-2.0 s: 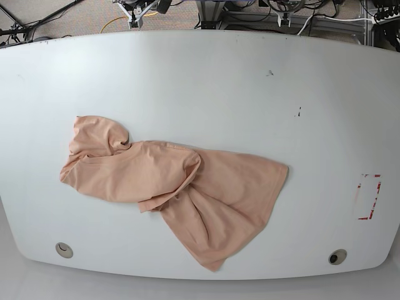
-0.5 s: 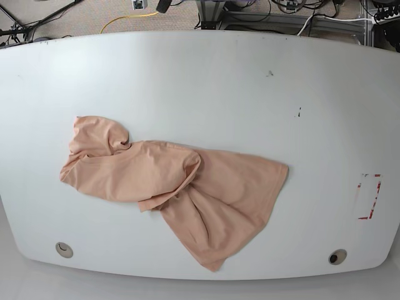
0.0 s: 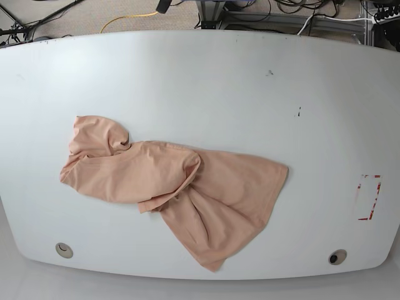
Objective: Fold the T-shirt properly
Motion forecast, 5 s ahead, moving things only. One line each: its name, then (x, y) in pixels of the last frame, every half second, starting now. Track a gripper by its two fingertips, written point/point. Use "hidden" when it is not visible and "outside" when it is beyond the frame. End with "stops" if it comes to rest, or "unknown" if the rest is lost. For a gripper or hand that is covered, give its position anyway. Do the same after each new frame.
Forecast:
robot's left gripper: outside (333, 16)/(309, 13) (354, 34)/(329, 31) (358, 45)/(325, 44) (361, 58)/(327, 57) (361, 78)/(327, 76) (362, 89)/(328, 87) (358, 104)/(323, 102) (354, 117)/(320, 116) (339, 168)/(304, 167) (337, 172)/(302, 173)
robot's right gripper: outside outside (128, 25)/(115, 25) (123, 84)/(109, 85) (145, 136)/(119, 144) (162, 137)/(142, 152) (161, 137)/(142, 152) (156, 147)/(141, 157) (154, 147)/(149, 150) (135, 158)/(130, 161) (165, 141)/(148, 152)

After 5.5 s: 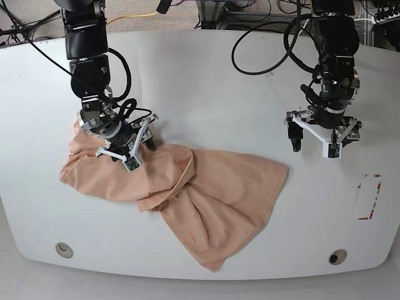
peach T-shirt: (179, 186) (179, 187) (180, 187) (183, 188) (185, 187) (181, 185) (182, 182) (200, 169) (215, 151) (222, 135) (224, 132)
robot's left gripper: (335, 158)/(301, 158) (337, 174)/(302, 175) (321, 181)/(290, 184) (293, 183)/(263, 182) (277, 189)/(276, 189) (299, 214)/(298, 213) (323, 203)/(322, 202) (318, 142)/(317, 142) (338, 95)/(336, 94) (349, 86)/(337, 84) (367, 111)/(343, 107)
robot's right gripper: (152, 150)/(139, 157) (144, 152)/(144, 153) (125, 172)/(124, 173) (97, 183)/(96, 183) (66, 178)/(65, 178) (52, 213)/(51, 213) (42, 223)/(41, 223) (53, 185)/(52, 185) (76, 144)/(75, 144) (98, 114)/(84, 116) (67, 116)/(45, 113)

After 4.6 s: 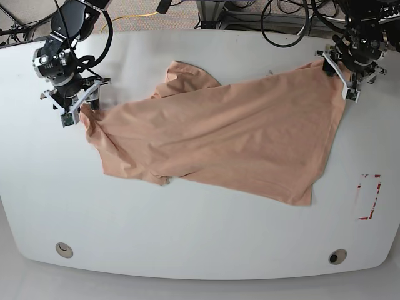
peach T-shirt: (224, 132) (224, 132) (224, 132) (224, 132) (223, 132) (223, 132) (222, 132) (222, 132) (220, 132) (213, 131) (208, 157)
robot's left gripper: (354, 87)/(334, 83) (369, 119)/(345, 115) (364, 135)/(339, 129) (356, 138)/(331, 131) (356, 140)/(332, 134) (356, 149)/(332, 144) (350, 181)/(320, 182) (332, 178)/(305, 181) (306, 182)/(292, 182) (302, 181)/(301, 181) (321, 224)/(320, 223)
robot's right gripper: (95, 112)/(79, 114) (66, 122)/(44, 118) (85, 130)/(65, 126) (88, 145)/(68, 143) (98, 144)/(80, 141) (87, 146)/(79, 144) (84, 146)/(84, 146) (84, 145)/(84, 145) (84, 145)/(84, 145) (78, 153)/(77, 153) (67, 195)/(66, 195)

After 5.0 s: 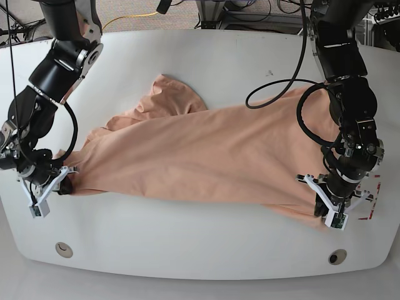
peach T-shirt: (209, 153) (195, 212) (203, 262) (196, 223) (190, 184) (193, 161) (200, 144) (206, 129) (208, 124) stops
robot's left gripper: (320, 221)/(320, 221) (352, 293)/(351, 293) outside (352, 278)/(351, 278) (328, 192)/(327, 191) (327, 131)/(326, 131) (331, 105)/(331, 104) (349, 98)/(333, 88) (365, 99)/(345, 88) (337, 103)/(317, 92) (337, 95)/(319, 86)
robot's right gripper: (68, 191)/(67, 191) (46, 270)/(45, 270) outside (32, 252)/(31, 252) (51, 177)/(50, 177) (58, 142)/(57, 142) (71, 101)/(71, 102) (86, 84)/(65, 90) (91, 97)/(67, 102) (105, 98)/(93, 100) (96, 79)/(87, 79)

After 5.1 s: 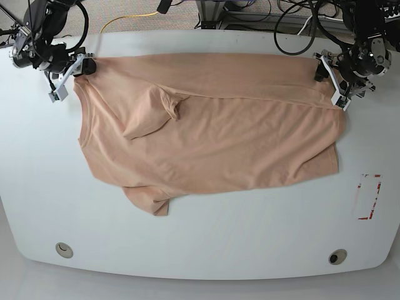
peach T-shirt: (206, 124) (209, 122) (210, 121) (211, 118) (212, 114) (214, 110) stops
robot's left gripper: (338, 95)/(319, 85) (343, 94)/(324, 84) (342, 99)/(322, 88) (340, 88)/(321, 78) (338, 72)/(319, 62) (358, 91)/(338, 81) (374, 110)/(353, 101) (376, 108)/(356, 101) (379, 130)/(358, 123) (367, 161)/(343, 164) (353, 164)/(333, 170)
robot's right gripper: (91, 72)/(82, 73) (77, 79)/(67, 82) (111, 95)/(101, 98) (119, 80)/(109, 82) (113, 63)/(103, 66) (111, 98)/(93, 104) (107, 147)/(87, 149) (111, 170)/(94, 169) (126, 172)/(112, 171) (119, 171)/(115, 170) (118, 170)/(116, 170)

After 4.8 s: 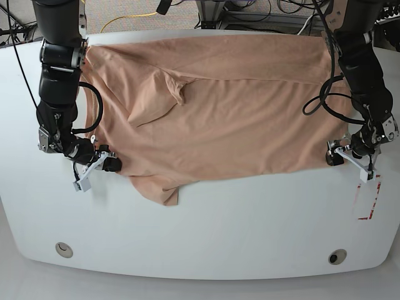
peach T-shirt: (214, 110) (214, 110) (211, 118) (207, 108) (206, 100) (206, 93) (206, 87) (206, 87) (205, 87) (204, 87) (203, 84)
robot's left gripper: (356, 163)/(333, 169) (342, 168)/(341, 168) (343, 185)/(343, 185) (338, 166)/(337, 166) (349, 139)/(349, 138) (345, 116)/(344, 115) (367, 122)/(347, 113) (343, 129)/(322, 119) (337, 110)/(318, 102) (333, 111)/(315, 102) (333, 113)/(314, 104)
robot's right gripper: (118, 171)/(116, 171) (116, 172)/(116, 172) (106, 177)/(105, 177) (85, 156)/(84, 156) (89, 122)/(88, 122) (92, 105)/(88, 107) (91, 110)/(64, 117) (122, 137)/(101, 143) (143, 143)/(125, 146) (144, 139)/(143, 139) (143, 120)/(143, 120)

